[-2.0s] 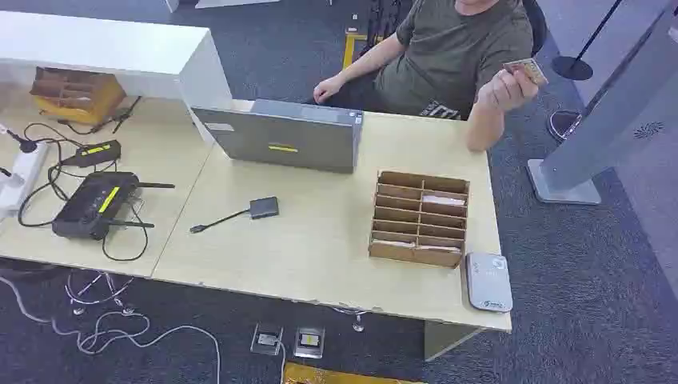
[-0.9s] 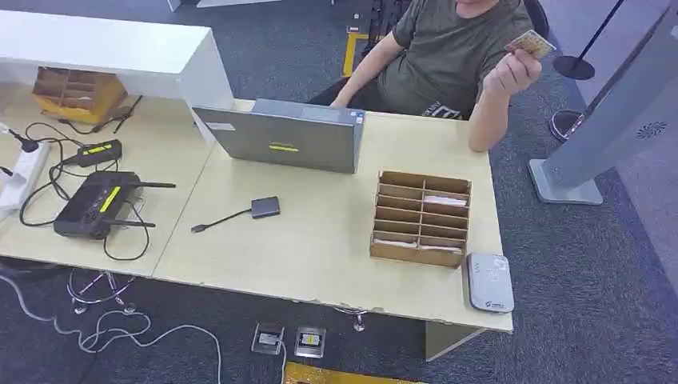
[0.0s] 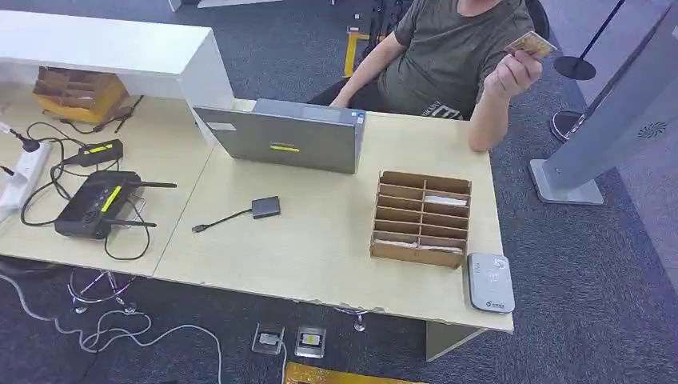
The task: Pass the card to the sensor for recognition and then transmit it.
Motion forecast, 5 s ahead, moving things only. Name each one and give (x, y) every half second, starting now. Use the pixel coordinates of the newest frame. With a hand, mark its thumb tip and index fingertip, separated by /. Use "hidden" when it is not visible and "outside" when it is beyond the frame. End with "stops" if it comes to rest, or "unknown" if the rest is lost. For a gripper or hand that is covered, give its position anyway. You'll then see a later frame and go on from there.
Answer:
yellowish printed card: (531, 46) (533, 47) (549, 70) (557, 115) hidden hidden (578, 135) (567, 154) (521, 207) (503, 229) (501, 258)
five-fingered robot hand: outside outside outside (593, 102)/(613, 38) (582, 120)/(608, 59) (578, 130)/(596, 91) (575, 141)/(584, 122) (565, 158)/(568, 143) (517, 211)/(523, 196) (500, 233)/(500, 221) (496, 263)/(494, 250)
human hand on the right: (513, 53)/(518, 51) (516, 54)/(521, 52) (533, 73)/(546, 78) (547, 110)/(557, 121) (554, 130)/(565, 144) (564, 128)/(568, 142) (573, 125)/(572, 140) (449, 23)/(453, 14) (439, 20)/(472, 0) (435, 21)/(474, 1) (439, 23)/(452, 17)

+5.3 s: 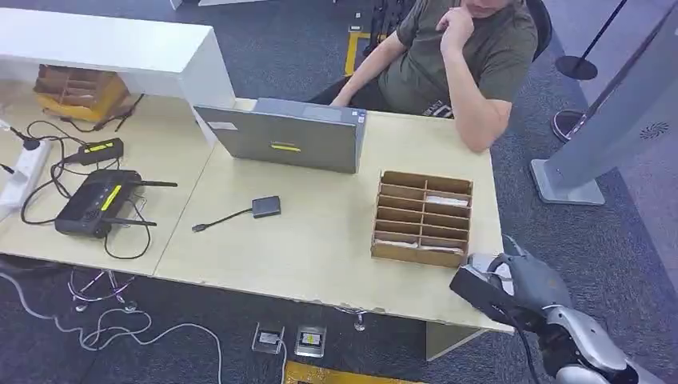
yellowish printed card: (499, 276) (489, 280) (479, 284) (487, 274) (495, 264) (511, 221) (517, 172) (504, 149) (501, 140) (489, 114) (410, 83)
five-fingered robot hand: (494, 280)/(490, 268) (484, 284)/(481, 272) (475, 289)/(471, 276) (481, 278)/(478, 266) (488, 267)/(486, 255) (505, 225)/(506, 212) (511, 177)/(512, 162) (497, 153)/(493, 139) (497, 146)/(495, 131) (500, 161)/(511, 111) (497, 185)/(515, 109)
human hand on the right: (441, 24)/(439, 27) (452, 16)/(456, 13) (464, 7)/(474, 0) (456, 12)/(460, 10) (448, 16)/(446, 19) (449, 34)/(443, 44) (472, 84)/(464, 103) (502, 131)/(495, 155) (506, 132)/(496, 147) (484, 118)/(494, 126) (409, 87)/(411, 94)

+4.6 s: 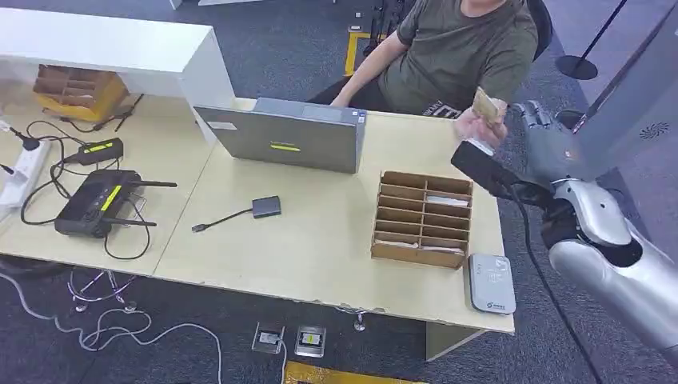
yellowish printed card: (485, 107) (391, 77) hidden hidden hidden hidden hidden hidden hidden hidden hidden
five-fingered robot hand: (500, 164)/(515, 106) (496, 190)/(515, 109) (466, 231)/(475, 154) (448, 262)/(453, 187) (451, 272)/(458, 206) (453, 275)/(458, 215) (444, 275)/(458, 210) (435, 273)/(456, 207) (433, 273)/(452, 212) stops
human hand on the left: (344, 108)/(333, 115) (343, 108)/(332, 115) (342, 108)/(330, 114) (330, 103)/(321, 106) (327, 97)/(317, 93) (329, 95)/(318, 90) (336, 100)/(325, 99) (339, 105)/(329, 106) stops
human hand on the right: (479, 115)/(494, 121) (392, 80)/(391, 87) (387, 111)/(383, 119) (384, 124)/(379, 132) stops

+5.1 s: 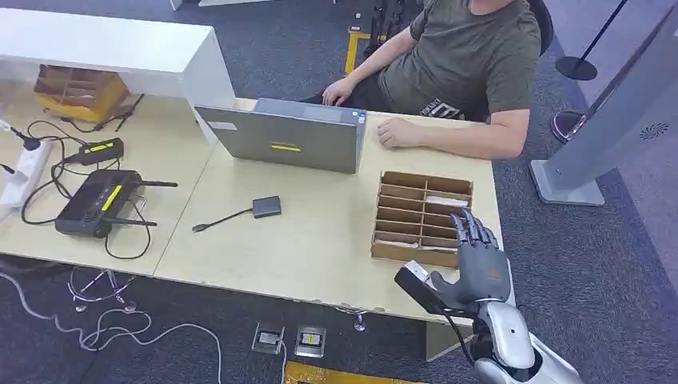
five-fingered robot hand: (433, 274)/(452, 215) (433, 270)/(452, 213) (438, 268)/(459, 213) (440, 268)/(461, 211) (437, 266)/(457, 209) (433, 265)/(453, 206) (433, 266)/(452, 207) (433, 268)/(454, 211) (439, 263)/(454, 221) (448, 253)/(454, 235) (450, 250)/(454, 237)

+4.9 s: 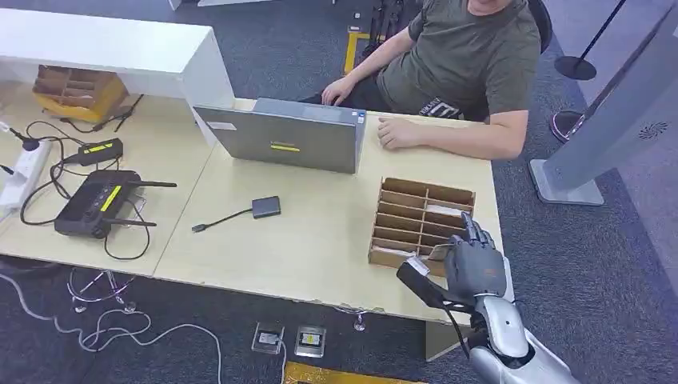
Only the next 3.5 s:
brownish card: (442, 252) (444, 239) (453, 190) (468, 117) (448, 104) (438, 109) (433, 114) (396, 121)
five-fingered robot hand: (449, 252)/(453, 240) (452, 238)/(454, 226) (462, 188)/(463, 176) (477, 115)/(477, 101) (459, 100)/(459, 85) (451, 110)/(451, 91) (459, 137)/(467, 97) (464, 165)/(484, 97)
human hand on the right: (381, 119)/(378, 128) (382, 117)/(379, 127) (405, 105)/(407, 119) (444, 87)/(453, 106) (445, 84)/(448, 107) (444, 103)/(443, 118) (441, 118)/(441, 125) (400, 117)/(404, 125)

